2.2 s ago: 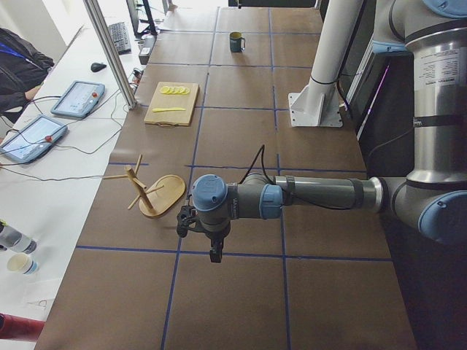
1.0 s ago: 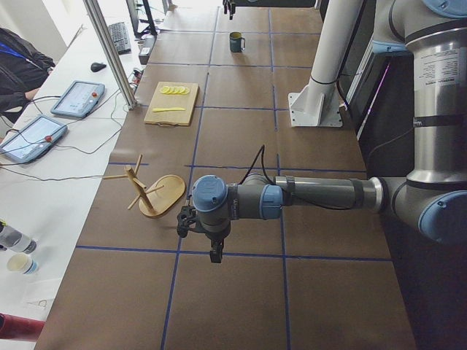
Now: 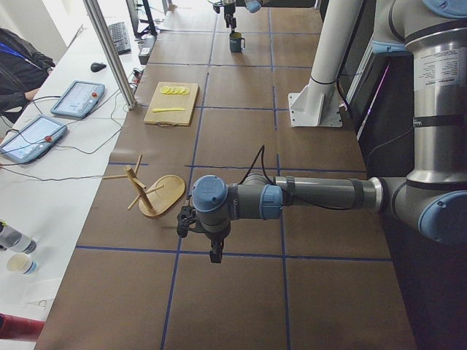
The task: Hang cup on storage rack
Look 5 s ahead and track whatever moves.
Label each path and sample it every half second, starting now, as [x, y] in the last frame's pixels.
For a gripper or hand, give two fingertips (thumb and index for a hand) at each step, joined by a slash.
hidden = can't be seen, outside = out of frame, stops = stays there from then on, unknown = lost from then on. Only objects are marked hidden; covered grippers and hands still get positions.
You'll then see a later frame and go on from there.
dark teal mug with yellow interior: [236, 42] [236, 43] [236, 43] [231, 44] [223, 49] [225, 68] [227, 86] [231, 93] [235, 99] stops
robot's right gripper: [235, 37]/[230, 32] [237, 42]/[233, 36] [235, 42]/[234, 40] [232, 41]/[232, 41] [223, 48]/[223, 48] [225, 67]/[225, 67] [232, 86]/[232, 86] [237, 94]/[238, 94] [238, 95]/[238, 95] [236, 96]/[238, 93] [227, 81]/[232, 73]

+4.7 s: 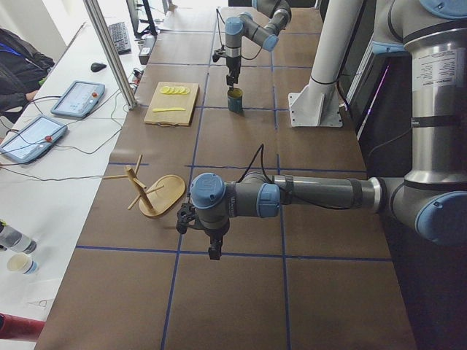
green-handled reacher stick: hidden hidden hidden [54, 49] [63, 47] [72, 45] stops
person's hand: [36, 90]/[39, 90] [35, 81]/[37, 82] [33, 72]/[35, 75] [38, 65]/[40, 70] [50, 61]/[52, 66] [62, 57]/[65, 62] [56, 56]/[60, 61] [49, 55]/[54, 60] [40, 53]/[46, 58] [33, 51]/[39, 56] outside
robot's left gripper: [218, 254]/[223, 228] [217, 252]/[222, 227] [211, 245]/[216, 220] [196, 230]/[204, 206] [192, 221]/[201, 198] [187, 201]/[201, 181] [196, 166]/[212, 151] [209, 138]/[225, 128] [229, 116]/[243, 109] [234, 113]/[248, 107] [233, 112]/[247, 105]
robot's right gripper: [233, 92]/[236, 86] [219, 68]/[224, 61] [208, 40]/[209, 33] [216, 20]/[214, 14] [235, 6]/[232, 1] [245, 6]/[243, 0] stops

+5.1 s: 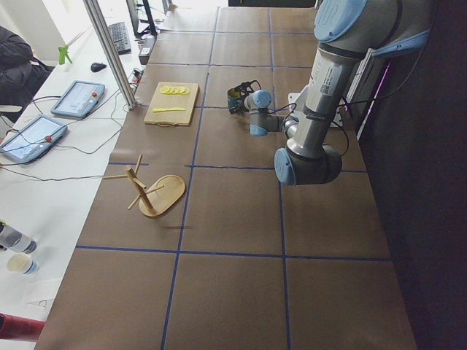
dark teal mug with yellow interior: [235, 100] [234, 98] [234, 96] [226, 95] [212, 93] [198, 91] [182, 95] [166, 99] [155, 113] [152, 126] [151, 137]
robot's left gripper: [233, 111]/[247, 105] [235, 109]/[244, 105] [238, 107]/[241, 105] [238, 101]/[241, 99] [232, 99]/[234, 95] [213, 92]/[213, 88] [188, 89]/[185, 85] [174, 91]/[170, 88] [162, 114]/[158, 112] [162, 129]/[158, 126] [162, 134]/[157, 131]

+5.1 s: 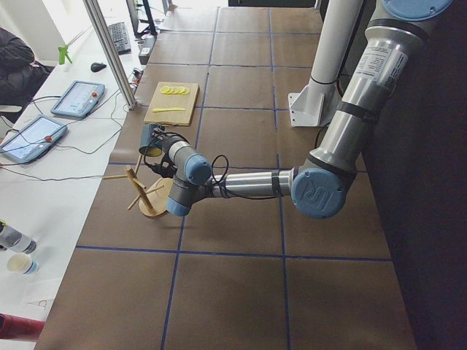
dark teal mug with yellow interior: [151, 140] [148, 148] [147, 156] [146, 164] [143, 165] stops
robot's left gripper: [161, 135]/[157, 133] [158, 142]/[154, 140] [157, 152]/[152, 150] [156, 157]/[152, 156] [157, 162]/[151, 160] [165, 166]/[145, 159] [165, 167]/[145, 158] [172, 176]/[157, 158] [175, 191]/[170, 168] [180, 214]/[183, 190] [171, 234]/[181, 212]

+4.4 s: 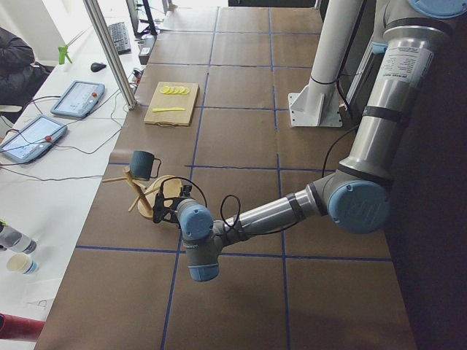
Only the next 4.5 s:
robot's left gripper: [180, 212]/[182, 188] [173, 232]/[182, 209] [159, 254]/[173, 232] [151, 263]/[166, 241] [165, 265]/[174, 239] [193, 260]/[196, 233] [216, 253]/[215, 227] [222, 257]/[221, 231] stops

